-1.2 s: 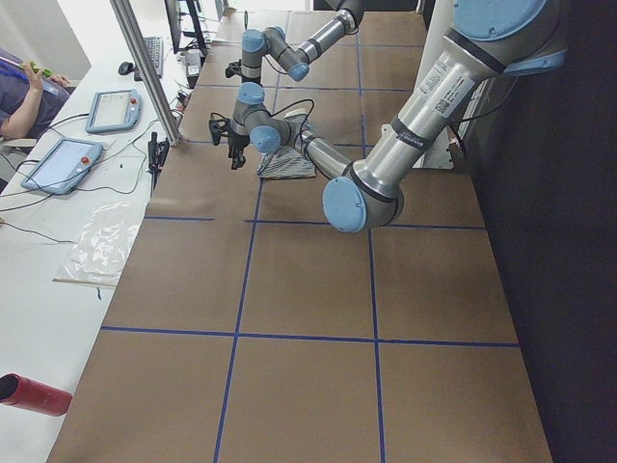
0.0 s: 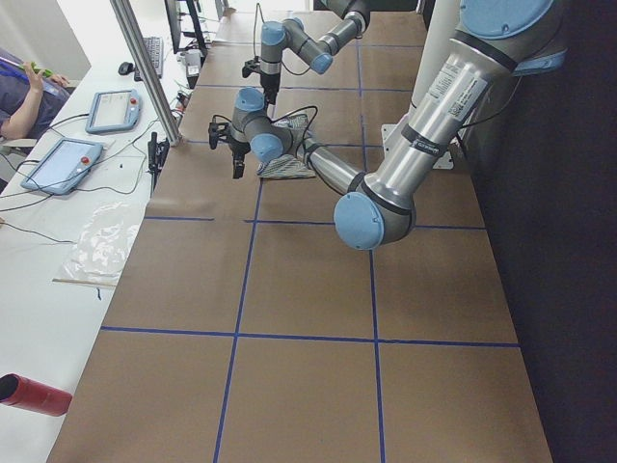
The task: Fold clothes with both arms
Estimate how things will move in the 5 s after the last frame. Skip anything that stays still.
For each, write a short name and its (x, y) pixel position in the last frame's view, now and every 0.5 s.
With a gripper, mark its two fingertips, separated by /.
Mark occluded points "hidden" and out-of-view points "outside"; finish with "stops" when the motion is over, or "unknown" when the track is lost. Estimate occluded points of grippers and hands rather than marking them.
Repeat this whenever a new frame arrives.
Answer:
robot's left gripper: (235, 179)/(235, 159) (229, 189)/(231, 169) (227, 191)/(229, 171) (227, 193)/(229, 173) (226, 193)/(228, 172) (219, 193)/(221, 172) (213, 192)/(217, 171) (194, 222)/(208, 201) (186, 281)/(211, 257) (213, 312)/(237, 285) (234, 334)/(254, 303)
robot's right gripper: (269, 121)/(276, 109) (293, 144)/(295, 129) (291, 152)/(292, 136) (271, 147)/(271, 131) (250, 142)/(250, 126) (236, 120)/(237, 106) (242, 73)/(242, 60) (264, 27)/(262, 17) (290, 3)/outside outside (306, 2)/outside

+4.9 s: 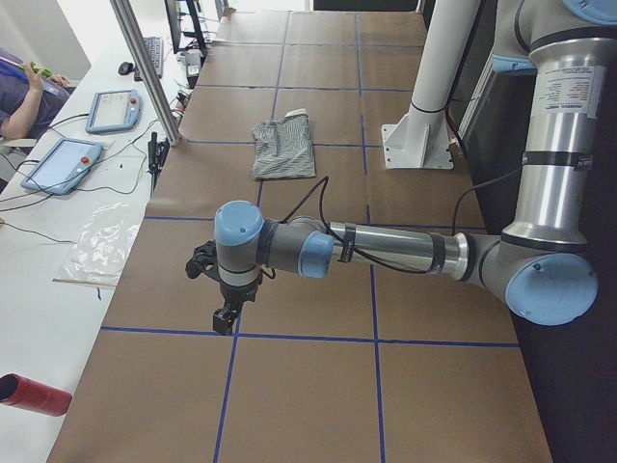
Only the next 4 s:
robot's left gripper: (230, 332)/(251, 302) (245, 330)/(259, 298) (250, 331)/(262, 298) stops

